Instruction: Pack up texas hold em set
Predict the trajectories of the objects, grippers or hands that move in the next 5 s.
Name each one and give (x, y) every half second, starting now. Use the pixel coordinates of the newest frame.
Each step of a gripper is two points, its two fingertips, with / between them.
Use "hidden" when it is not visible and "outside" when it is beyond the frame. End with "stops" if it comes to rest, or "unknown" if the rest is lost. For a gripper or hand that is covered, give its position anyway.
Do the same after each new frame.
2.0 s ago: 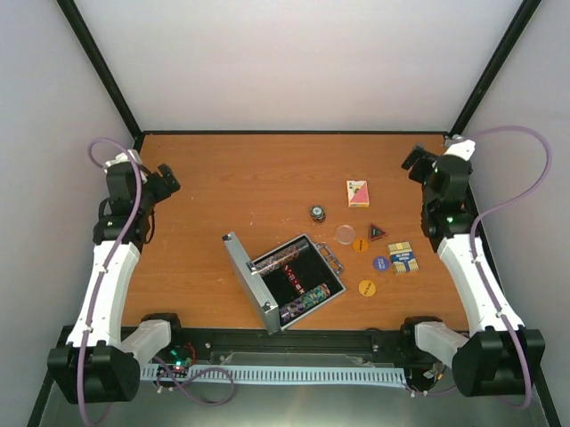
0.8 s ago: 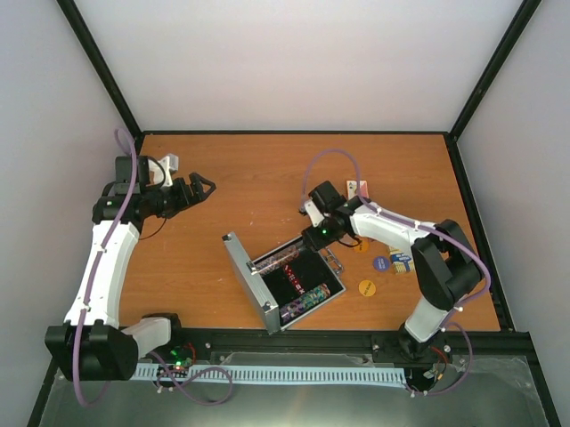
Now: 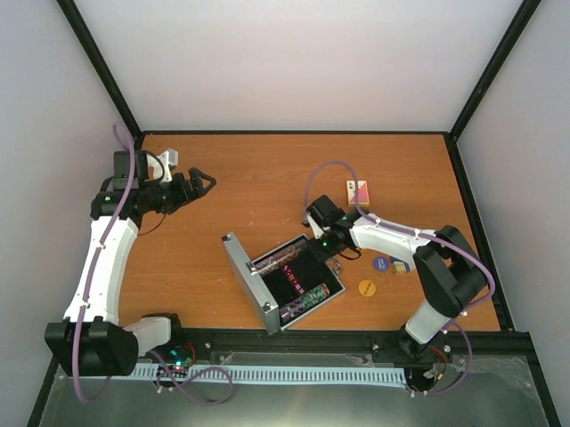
aluminium poker case: (282, 281) (280, 281) (276, 267) (271, 254) (266, 243) (265, 241) stops
robot's left gripper: (191, 195)/(215, 181) (188, 183)/(211, 169) (185, 180)/(209, 165) (183, 177)/(207, 162) (181, 175)/(205, 159) (178, 170)/(203, 154) (168, 166)/(197, 153) (171, 175)/(199, 162) (177, 178)/(204, 165) stops
robot's right gripper: (315, 254)/(318, 252) (312, 250)/(313, 249) (312, 241)/(313, 241) (307, 233)/(308, 233) (306, 229)/(307, 229) (290, 219)/(311, 218) (337, 230)/(371, 232) (354, 282)/(388, 286) (355, 289)/(381, 294) (359, 287)/(378, 292) (356, 283)/(373, 286)

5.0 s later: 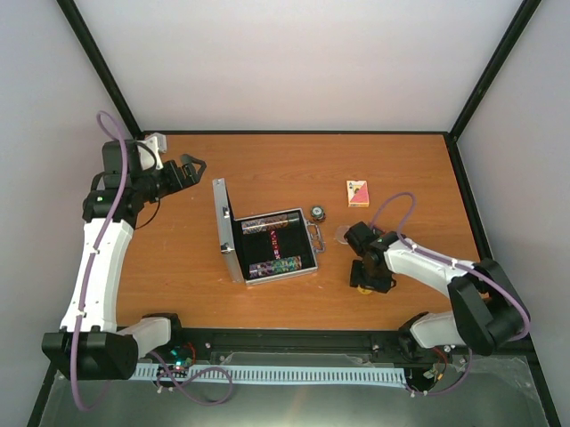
yellow big blind button: (365, 286) (359, 275) (332, 252) (300, 238) (295, 239) (293, 238) stops
robot's left gripper: (178, 176)/(205, 164) (176, 177)/(203, 166) (174, 180)/(202, 168) (174, 181)/(202, 168) (174, 183)/(201, 170) (175, 183)/(202, 170) (175, 183)/(202, 170) (175, 184)/(203, 171) (171, 184)/(199, 170) stops
robot's right gripper: (356, 284)/(374, 287) (350, 274)/(366, 275) (328, 249)/(344, 249) (289, 239)/(304, 235) (286, 242)/(300, 237) (284, 240)/(298, 236) (283, 238)/(298, 234) (280, 238)/(299, 233) (310, 224)/(334, 221) (354, 252)/(379, 255) (350, 246)/(373, 247)

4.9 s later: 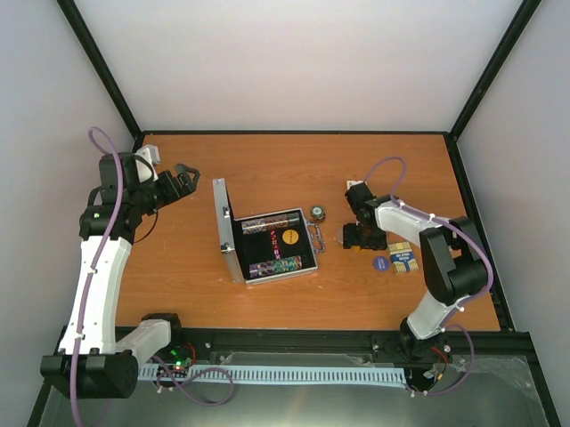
orange big blind button: (360, 245) (360, 245) (360, 245) (360, 245) (360, 245) hidden hidden (270, 246) (264, 247) stops
robot's right gripper: (349, 245)/(373, 246) (350, 243)/(369, 243) (351, 246)/(371, 247) (351, 246)/(370, 248) (353, 246)/(368, 247) (342, 255)/(358, 255) (303, 244)/(318, 241) (262, 250)/(275, 244) (255, 252)/(268, 246) (253, 250)/(267, 242) (252, 250)/(267, 241)

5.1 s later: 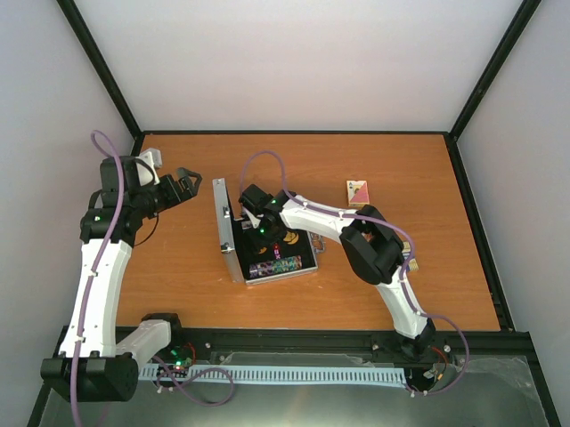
red card deck: (358, 194) (358, 194) (358, 194) (358, 194) (358, 194) (358, 194) (360, 198) (363, 205) (362, 212) (312, 232) (295, 239)
robot's left gripper: (172, 190)/(200, 177) (163, 188)/(194, 175) (160, 188)/(191, 175) (158, 194)/(190, 179) (161, 189)/(191, 174) (163, 181)/(193, 165) (166, 178)/(195, 162) (165, 176)/(194, 161) (169, 178)/(198, 165) (176, 185)/(203, 173) (179, 186)/(206, 175)
robot's right gripper: (251, 250)/(267, 241) (271, 241)/(294, 228) (342, 201)/(374, 198) (346, 195)/(375, 192) (344, 200)/(370, 196) (345, 201)/(368, 199) (348, 200)/(369, 200) (351, 205)/(371, 206) (349, 216)/(370, 218) (299, 239)/(320, 237) (281, 245)/(302, 242)

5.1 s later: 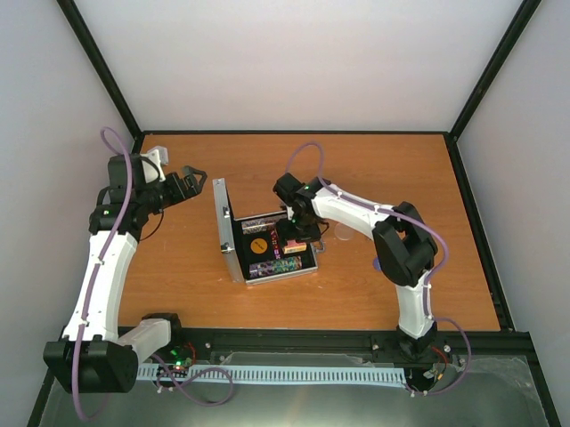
robot's left gripper: (179, 186)/(206, 175) (179, 186)/(206, 175) (181, 189)/(207, 178) (181, 190)/(207, 178) (181, 190)/(207, 178) (180, 189)/(206, 177) (180, 187)/(207, 176) (189, 199)/(213, 186) (206, 205)/(230, 192) (210, 206)/(237, 196) (216, 202)/(232, 197)
robot's right gripper: (281, 246)/(302, 243) (283, 246)/(304, 242) (284, 247)/(305, 243) (285, 246)/(305, 241) (281, 242)/(306, 236) (290, 231)/(307, 228) (287, 235)/(299, 233) (288, 231)/(307, 228) (335, 219)/(361, 221) (361, 231)/(389, 238) (396, 246)/(425, 263)

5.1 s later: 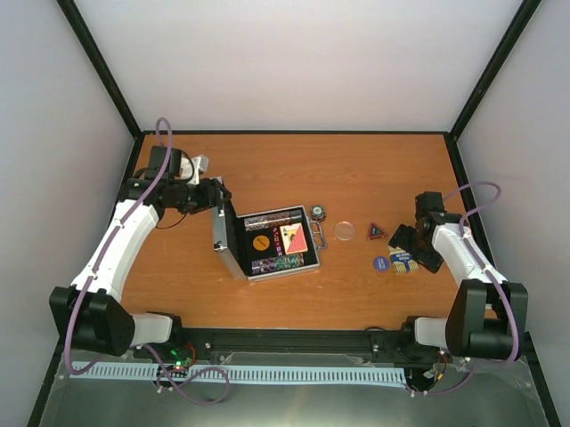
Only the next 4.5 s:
aluminium poker case: (265, 236) (260, 232) (257, 232) stops
red card deck: (294, 238) (293, 242) (293, 242) (290, 242) (286, 243) stops
blue and gold card deck: (403, 258) (403, 258) (403, 258) (393, 258) (382, 259) (368, 259) (331, 246) (295, 233) (275, 234) (260, 241)
blue small blind button: (381, 263) (381, 263) (381, 263) (374, 264) (361, 265) (351, 266) (351, 266) (351, 266) hidden hidden
robot's left gripper: (215, 201)/(231, 196) (212, 192)/(225, 190) (204, 191)/(217, 190) (200, 191)/(212, 191) (199, 187)/(214, 186) (197, 182)/(223, 181) (197, 178)/(228, 177) (185, 174)/(217, 170) stops
robot's right gripper: (397, 247)/(425, 265) (397, 244)/(425, 262) (389, 242)/(416, 257) (370, 245)/(397, 259) (358, 255)/(387, 263) (363, 257)/(384, 261) (363, 241)/(385, 247) (292, 224)/(314, 228) (234, 233)/(255, 237) (239, 237)/(260, 240)

